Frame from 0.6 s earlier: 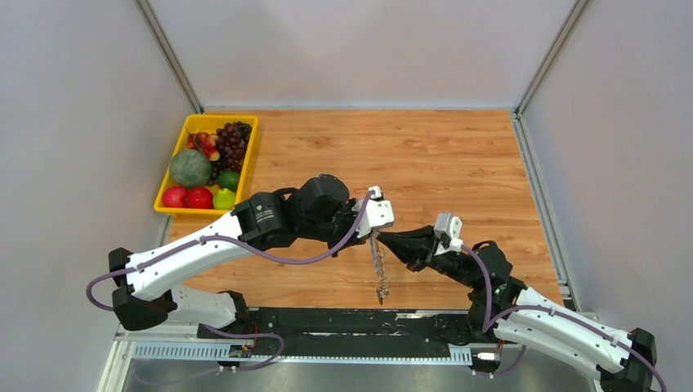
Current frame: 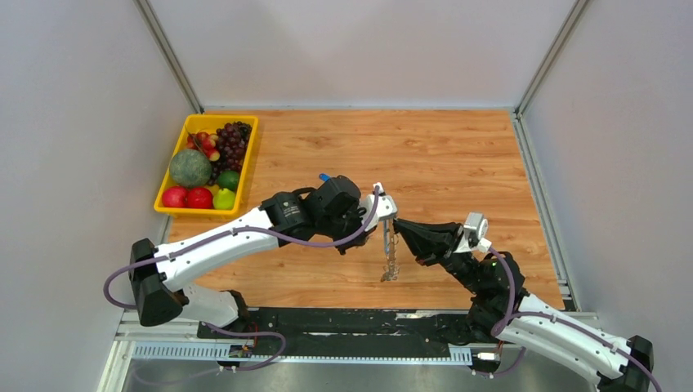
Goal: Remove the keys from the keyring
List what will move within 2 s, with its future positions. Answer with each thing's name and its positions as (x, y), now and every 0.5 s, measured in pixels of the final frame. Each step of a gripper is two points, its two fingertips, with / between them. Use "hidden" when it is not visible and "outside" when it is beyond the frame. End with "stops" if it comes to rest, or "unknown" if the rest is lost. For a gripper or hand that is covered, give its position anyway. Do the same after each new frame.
large metal keyring with blue grip: (390, 249) (416, 220) (414, 216) (402, 209) (390, 202)
robot's left gripper: (363, 242)/(363, 242) (336, 196)/(336, 196) (311, 176)/(337, 180) (289, 168)/(319, 174) (268, 166)/(301, 173)
robot's right gripper: (394, 221)/(394, 221) (423, 205)/(423, 205) (413, 201)/(413, 201) (395, 183)/(395, 183) (368, 157)/(393, 152)

